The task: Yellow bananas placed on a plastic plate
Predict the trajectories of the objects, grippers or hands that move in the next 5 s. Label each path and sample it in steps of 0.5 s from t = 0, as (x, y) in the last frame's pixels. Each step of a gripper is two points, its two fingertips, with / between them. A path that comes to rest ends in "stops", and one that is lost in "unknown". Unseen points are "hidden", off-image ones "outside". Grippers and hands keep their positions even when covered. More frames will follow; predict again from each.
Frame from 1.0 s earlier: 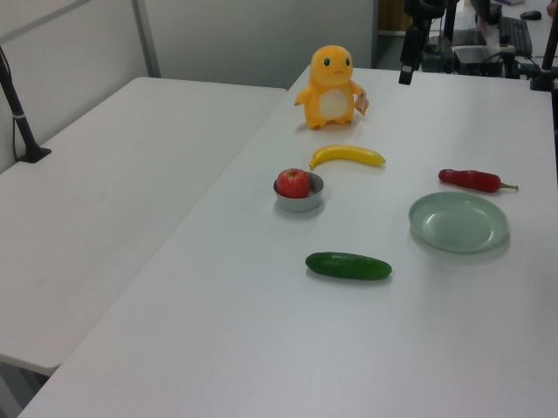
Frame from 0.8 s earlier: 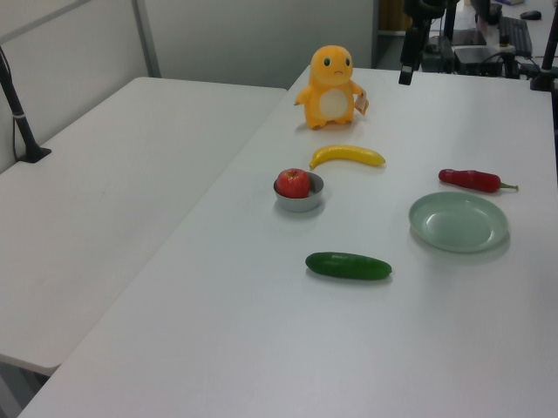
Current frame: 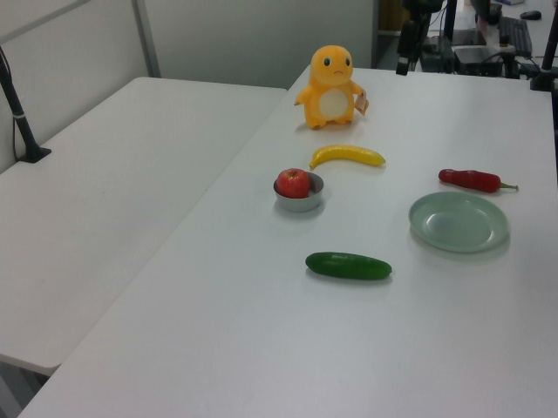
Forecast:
yellow banana: (347, 154) (347, 154) (347, 154) (347, 154) (347, 154) (347, 154) (347, 154) (347, 145) (352, 115) (393, 97) (431, 113)
gripper: (411, 63)/(401, 75) (382, 61)/(369, 74) (365, 94)/(351, 109) (358, 123)/(345, 138) (358, 142)/(346, 160) (357, 146)/(346, 163) (354, 155)/(349, 162) (352, 152)/(348, 158) (357, 114)/(354, 119) (398, 98)/(395, 102) (437, 116)/(435, 121)

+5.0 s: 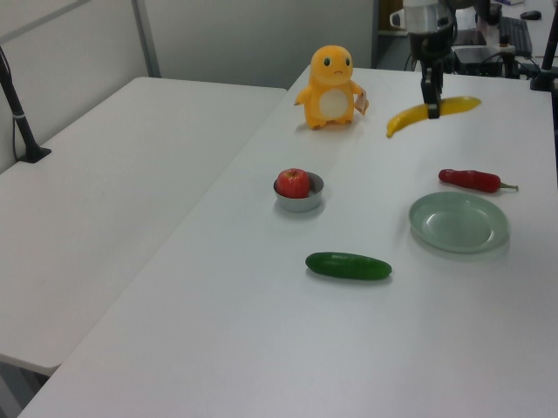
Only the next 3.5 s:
yellow banana: (431, 111) (450, 163) (458, 196) (459, 209) stops
gripper: (436, 114)/(434, 119) (458, 166)/(458, 172) (459, 198)/(460, 205) (461, 196)/(462, 211) (454, 178)/(453, 201) (426, 125)/(418, 145) (423, 78)/(411, 93) (411, 70)/(399, 83)

